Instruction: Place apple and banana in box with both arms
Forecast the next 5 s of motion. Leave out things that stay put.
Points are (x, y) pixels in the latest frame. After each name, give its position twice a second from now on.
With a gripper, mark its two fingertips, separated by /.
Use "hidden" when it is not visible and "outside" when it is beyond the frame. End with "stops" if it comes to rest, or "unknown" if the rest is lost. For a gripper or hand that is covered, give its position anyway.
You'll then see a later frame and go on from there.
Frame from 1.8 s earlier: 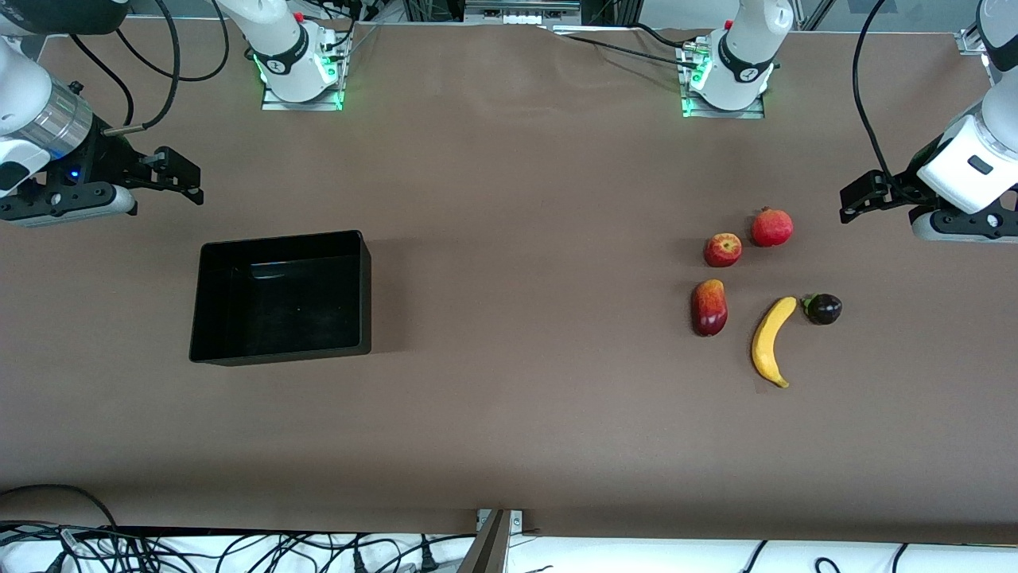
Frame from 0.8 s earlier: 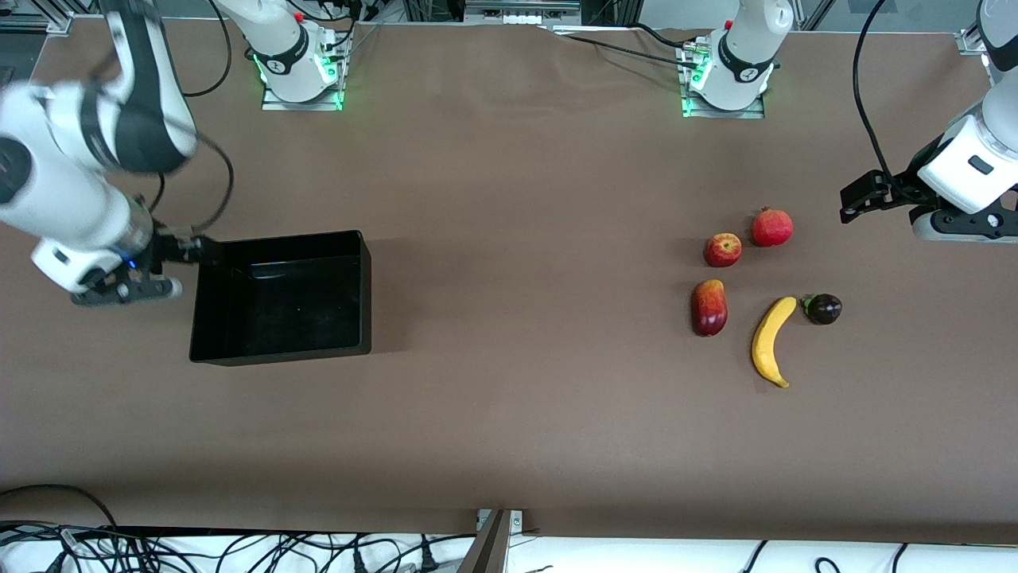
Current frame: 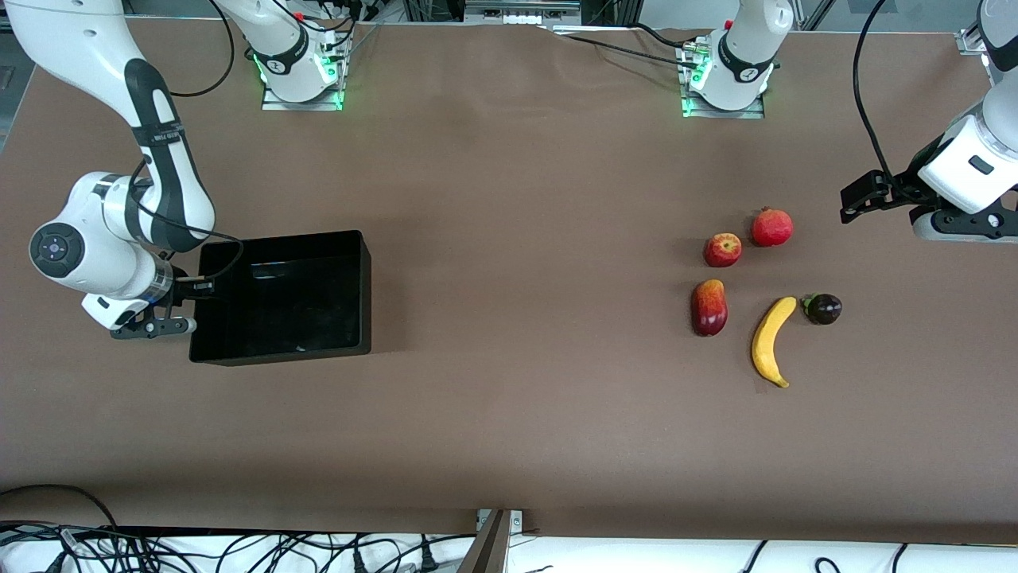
black box: (282, 298) (282, 298) (291, 301) (325, 304) (437, 306) (552, 310) (573, 312) (588, 313) stops
robot's left gripper: (844, 218)/(907, 220) (844, 218)/(907, 220) (844, 218)/(907, 220) (845, 218)/(908, 220) (846, 220)/(909, 222) (840, 209)/(903, 210) (787, 240)/(840, 243) (735, 256)/(778, 258) (704, 251)/(745, 251) (704, 247)/(735, 248) (714, 248)/(743, 249)
robot's right gripper: (181, 301)/(225, 297) (200, 299)/(226, 297) (213, 299)/(215, 299) (244, 311)/(246, 311) (355, 304)/(357, 304) (470, 293)/(472, 293) (515, 295)/(517, 295) (516, 291)/(531, 292) (473, 292)/(519, 292) (335, 284)/(391, 281) (250, 242)/(309, 238)

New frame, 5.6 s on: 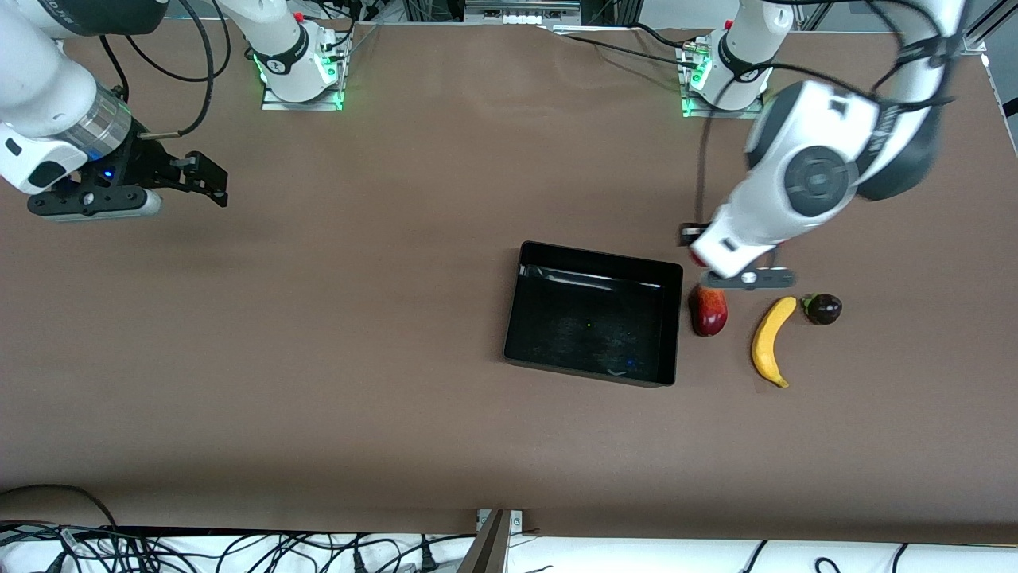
red-yellow apple: (706, 250) hidden (635, 290) (635, 291) (635, 292) (635, 293) (635, 293) (635, 293) (635, 293) (635, 293) hidden
yellow banana: (770, 339) (770, 339) (770, 339) (770, 339) (770, 339) (770, 340) (775, 345) (786, 338) (751, 318) hidden hidden
robot's left gripper: (693, 243)/(728, 242) (617, 284)/(648, 284) (611, 290)/(641, 289) (647, 306)/(691, 302) (741, 323)/(788, 331) (751, 336)/(792, 352) (761, 339)/(776, 345) (773, 335)/(790, 341) (726, 324)/(744, 328) (610, 281)/(628, 282) (566, 302)/(581, 303)
robot's right gripper: (163, 206)/(223, 202) (154, 219)/(215, 216) (142, 224)/(205, 221) stops

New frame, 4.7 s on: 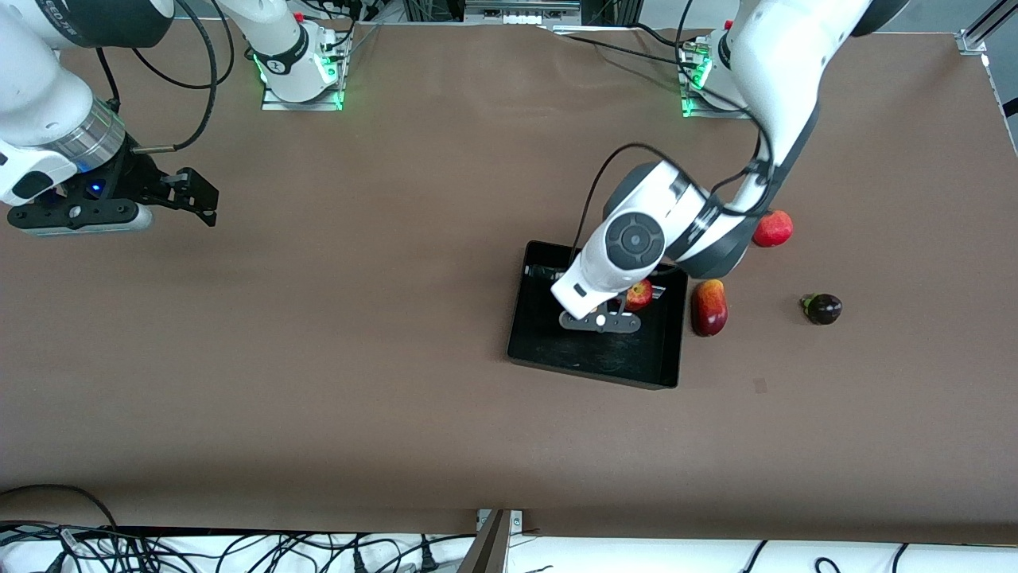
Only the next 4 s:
robot's left gripper: (577, 285)/(593, 286) (563, 309)/(578, 309) (605, 317)/(649, 315) (671, 291)/(725, 294) (780, 246)/(844, 253) (840, 210)/(908, 213) (825, 202)/(891, 205) (817, 203)/(883, 207) unknown

